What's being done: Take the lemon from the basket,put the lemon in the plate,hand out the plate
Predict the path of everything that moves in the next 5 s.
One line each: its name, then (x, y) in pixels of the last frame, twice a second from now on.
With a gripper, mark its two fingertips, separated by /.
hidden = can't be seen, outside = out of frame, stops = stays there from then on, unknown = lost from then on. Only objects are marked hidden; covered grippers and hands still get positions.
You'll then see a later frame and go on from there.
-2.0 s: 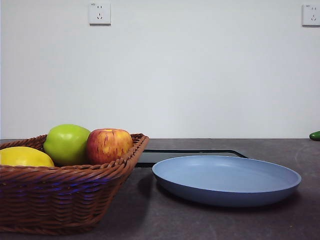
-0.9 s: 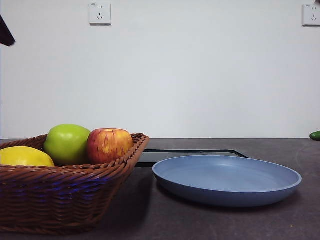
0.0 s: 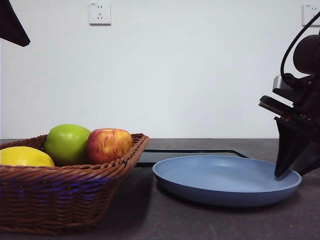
yellow lemon: (22, 166) (22, 166) (22, 166) (22, 166) (20, 167) (31, 155) (152, 36) (203, 31) (224, 79) (260, 91) (228, 104)
blue plate: (226, 180) (235, 163) (244, 121) (246, 109) (246, 109) (246, 109) (241, 107) (223, 100) (224, 101) (222, 107) (207, 116)
left gripper: (29, 42)/(26, 45) (42, 33)/(19, 55) (30, 84)/(38, 86) (22, 146)/(42, 142) (18, 171)/(38, 165) (32, 158)/(46, 155) (164, 20)/(146, 32) (219, 14)/(197, 23) (237, 67)/(210, 72) (242, 63)/(210, 77) outside
right gripper: (277, 176)/(292, 179) (289, 155)/(293, 159) (298, 114)/(303, 119) (301, 103)/(306, 108) (301, 103)/(306, 108) (301, 103)/(305, 108) (295, 102)/(300, 107) (281, 101)/(285, 106) (282, 102)/(286, 106) (280, 104)/(284, 108) (251, 114)/(255, 117)

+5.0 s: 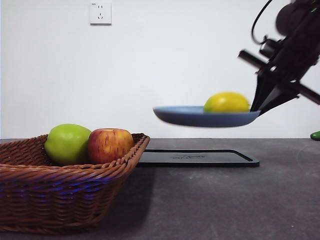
yellow lemon: (227, 104) (212, 140) (216, 144) stops
blue plate: (206, 116) (198, 149) stops
left gripper: outside outside outside outside outside (28, 13)/(26, 16) (21, 48)/(19, 52) (21, 49)/(18, 53) outside outside outside
right gripper: (250, 114)/(254, 118) (235, 144)/(239, 147) (233, 139)/(247, 149) (251, 39)/(255, 41) outside outside (290, 46)/(292, 50) (293, 58)/(295, 62) stops

